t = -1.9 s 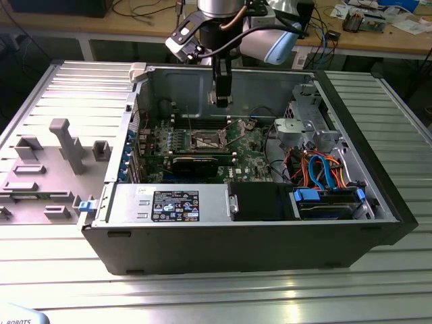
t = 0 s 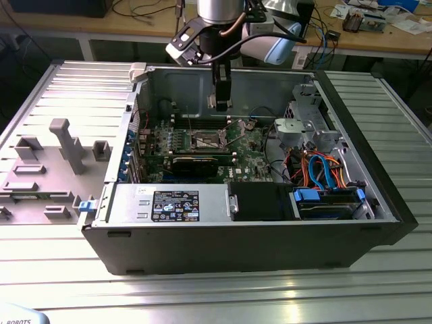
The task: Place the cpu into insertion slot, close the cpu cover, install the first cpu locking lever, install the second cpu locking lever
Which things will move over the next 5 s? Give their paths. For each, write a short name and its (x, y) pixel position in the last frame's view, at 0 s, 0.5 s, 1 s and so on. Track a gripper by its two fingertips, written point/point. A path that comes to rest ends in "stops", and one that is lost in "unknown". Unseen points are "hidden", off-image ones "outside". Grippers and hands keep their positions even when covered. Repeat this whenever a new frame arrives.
gripper: (222, 109)/(220, 96) (221, 110)/(220, 97) (221, 110)/(220, 97) (221, 110)/(220, 97) (221, 112)/(220, 99) (221, 113)/(219, 100) (221, 115)/(219, 101) (221, 115)/(219, 102) stops

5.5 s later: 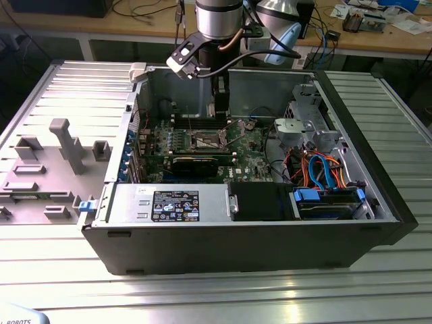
silver CPU chip: (219, 111) (219, 111) (219, 111) (219, 112) (216, 114) (214, 116) (211, 117) (211, 119) (211, 121) (211, 123) (210, 125)
gripper: (220, 118)/(219, 105) (220, 119)/(219, 106) (220, 119)/(219, 106) (218, 121)/(217, 107) (213, 123)/(212, 110) (212, 125)/(211, 112) (212, 126)/(211, 112) (212, 126)/(211, 113) (212, 127)/(211, 114) (212, 129)/(211, 116) (211, 133)/(211, 120)

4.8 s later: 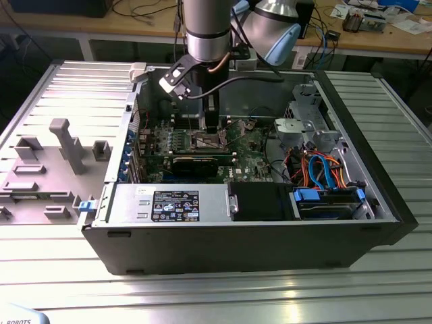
silver CPU chip: (211, 124) (210, 126) (209, 128) (209, 130) (208, 133) (208, 135) (208, 136) stops
gripper: (212, 132)/(211, 118) (211, 135)/(210, 122) (211, 138)/(210, 125) (210, 139)/(209, 126) (209, 141)/(208, 127) (209, 144)/(208, 130) (209, 144)/(208, 131) (209, 145)/(208, 132) (209, 145)/(208, 132) (209, 147)/(208, 134) (209, 150)/(208, 134)

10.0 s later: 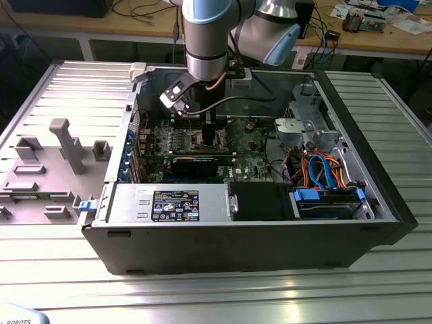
gripper: (208, 145)/(207, 128) (208, 144)/(207, 127) (208, 144)/(207, 128) (208, 143)/(207, 130) (208, 143)/(207, 130) (208, 143)/(207, 130) (208, 142)/(207, 130) (208, 141)/(207, 129) (208, 138)/(207, 133) stops

